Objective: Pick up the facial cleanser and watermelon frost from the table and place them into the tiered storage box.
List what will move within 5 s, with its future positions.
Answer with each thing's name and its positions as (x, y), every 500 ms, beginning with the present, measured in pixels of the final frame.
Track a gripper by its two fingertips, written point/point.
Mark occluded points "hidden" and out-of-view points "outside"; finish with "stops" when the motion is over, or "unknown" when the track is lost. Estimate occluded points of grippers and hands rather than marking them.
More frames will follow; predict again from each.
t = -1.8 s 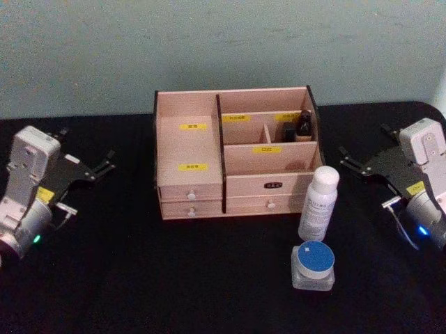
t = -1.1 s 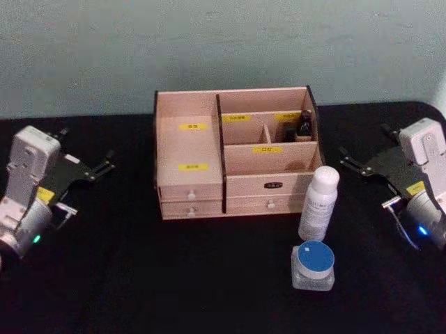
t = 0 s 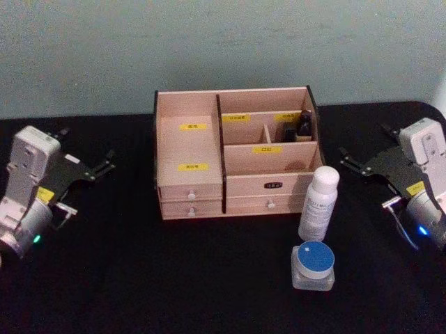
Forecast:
robot's right gripper: (343, 150)/(384, 127) (347, 159)/(388, 135) (361, 207)/(401, 181) (341, 224)/(379, 199) (320, 211)/(358, 190) (305, 209)/(341, 190) (298, 211)/(335, 192) (300, 210)/(334, 192) (306, 206)/(328, 195) (306, 206)/(328, 195) (308, 202)/(330, 190)

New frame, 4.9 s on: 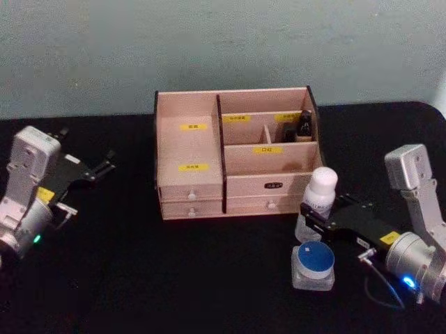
white spray bottle: (316, 206) (303, 170) (291, 134) (277, 104) (262, 99) (256, 100) (253, 110) (251, 119) (251, 122) stops
robot's right gripper: (306, 206)/(328, 194) (316, 167)/(339, 153) (295, 125)/(317, 110) (265, 106)/(286, 92) (251, 99)/(271, 86) (246, 100)/(266, 88) (243, 109)/(262, 97) (241, 120)/(260, 108) (240, 121)/(261, 108) (235, 124)/(267, 105) (237, 121)/(269, 100)

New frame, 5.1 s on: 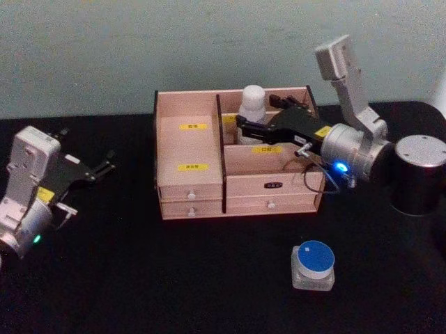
clear jar with blue lid: (313, 266) (313, 266) (313, 266) (313, 266) (313, 266) (313, 266) (313, 266) (313, 266) (312, 266) (312, 266) (304, 247)
robot's right gripper: (240, 119)/(273, 98) (270, 163)/(301, 135) (297, 243)/(323, 207) (306, 270)/(330, 231) (306, 274)/(329, 237) (304, 277)/(327, 240) (304, 277)/(328, 240) (304, 277)/(328, 240) (306, 271)/(324, 244) stops

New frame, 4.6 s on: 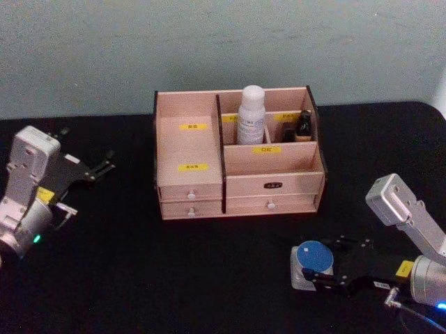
clear jar with blue lid: (312, 266) (302, 242) (292, 218) (262, 179) (225, 144) (202, 131) (194, 133) (193, 138) stops
robot's right gripper: (306, 271)/(323, 244) (304, 268)/(322, 241) (294, 233)/(312, 203) (257, 179)/(275, 151) (216, 144)/(234, 118) (191, 130)/(208, 107) (187, 135)/(204, 114) (186, 139)/(202, 117) (184, 142)/(206, 113) (181, 137)/(205, 108) (206, 79)/(239, 46)

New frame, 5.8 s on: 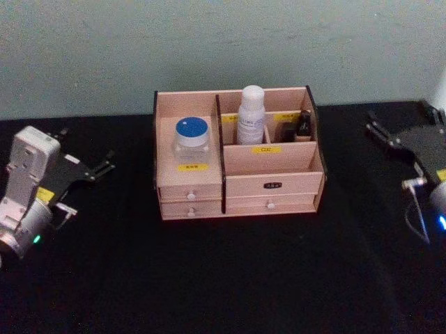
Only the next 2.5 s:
robot's right gripper: (373, 119)/(424, 108) (370, 159)/(416, 150) (354, 169)/(398, 159) (348, 172)/(392, 161) stops

